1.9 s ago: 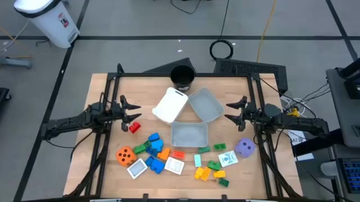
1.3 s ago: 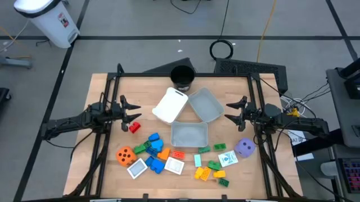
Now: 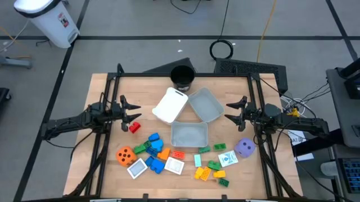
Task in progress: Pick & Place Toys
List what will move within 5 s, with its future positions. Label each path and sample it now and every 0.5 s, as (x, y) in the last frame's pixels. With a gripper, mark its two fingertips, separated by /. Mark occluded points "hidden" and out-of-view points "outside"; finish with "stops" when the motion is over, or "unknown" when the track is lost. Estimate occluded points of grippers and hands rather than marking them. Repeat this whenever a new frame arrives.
purple die: (245, 148) (245, 148) (245, 148) (245, 148) (245, 148) (245, 148) (245, 148) hidden (245, 145) (245, 145) (244, 140)
robot's right gripper: (224, 116)/(225, 107) (224, 116)/(225, 107) (224, 116)/(225, 107) (224, 116)/(225, 107) (225, 115)/(225, 108) (234, 112)/(229, 106) (219, 143)/(216, 131) (239, 156)/(248, 145) (244, 151)/(252, 141) (246, 148)/(251, 141) (253, 142)/(257, 137)

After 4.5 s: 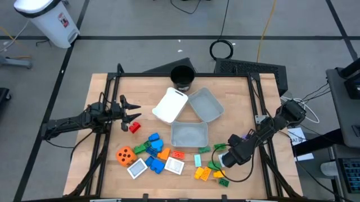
purple die: (245, 145) (244, 140) (232, 141) (204, 141) (187, 134) (184, 133) (183, 133) (181, 136) stops
robot's right gripper: (246, 148)/(251, 141) (253, 142)/(257, 137) (237, 142)/(240, 137) (210, 144)/(211, 138) (194, 137)/(195, 131) (188, 136)/(188, 130) (184, 137)/(185, 131) (180, 137)/(180, 131) (181, 138)/(181, 131) (193, 136)/(193, 135) (191, 137)/(191, 137)

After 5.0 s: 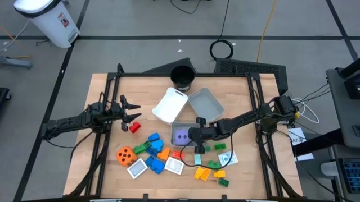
robot's right gripper: (191, 137)/(191, 137) (190, 137)/(190, 137) (187, 137)/(187, 137) (196, 135)/(196, 135) (205, 134)/(205, 134) (209, 132)/(209, 132) (220, 133)/(220, 133) (229, 133)/(229, 133) (234, 139)/(234, 139) stops

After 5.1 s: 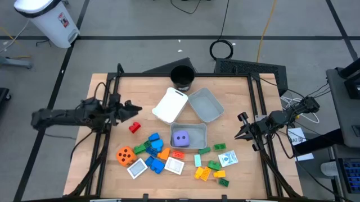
orange die: (125, 156) (125, 156) (125, 156) (125, 156) (123, 156) (122, 155) (122, 155) (120, 155) (121, 153) (122, 153) (133, 153)
robot's left gripper: (144, 109)/(140, 114) (155, 149)/(158, 159) (130, 161)/(142, 170) (125, 163)/(136, 171) (124, 153)/(131, 163) (131, 153)/(140, 163) (119, 155)/(128, 165) (113, 154)/(122, 163) (119, 153)/(127, 160) (121, 154)/(128, 157) (124, 155)/(131, 158)

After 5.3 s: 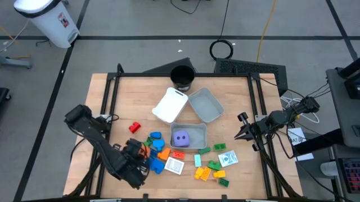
orange die: (141, 153) (177, 139) (197, 133) (198, 134) (197, 136) stops
robot's left gripper: (132, 151)/(138, 153) (167, 133)/(172, 136) (194, 131)/(196, 136) (194, 132)/(195, 138) (194, 132)/(195, 139) (195, 130)/(196, 141) (186, 122)/(188, 135) (155, 103)/(153, 117) (156, 106)/(157, 118) (148, 105)/(149, 115) (144, 104)/(145, 114)

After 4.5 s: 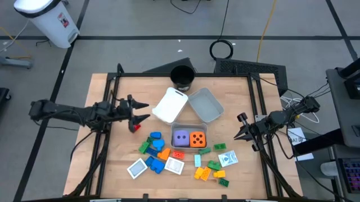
green brick: (220, 147) (220, 147) (220, 147) (220, 147) (220, 147) (220, 146) (220, 146) (220, 145) (221, 144) (221, 144) (217, 140)
robot's left gripper: (149, 105)/(150, 115) (144, 104)/(145, 114) (142, 103)/(143, 112) stops
robot's right gripper: (233, 139)/(233, 139) (233, 139)/(233, 139) (234, 136)/(234, 136) (228, 132)/(227, 127) (218, 142)/(217, 131) (221, 150)/(219, 142) (220, 148)/(219, 145) (220, 147)/(219, 144) (222, 147)/(221, 143) (222, 147)/(221, 143) (216, 144)/(216, 141)

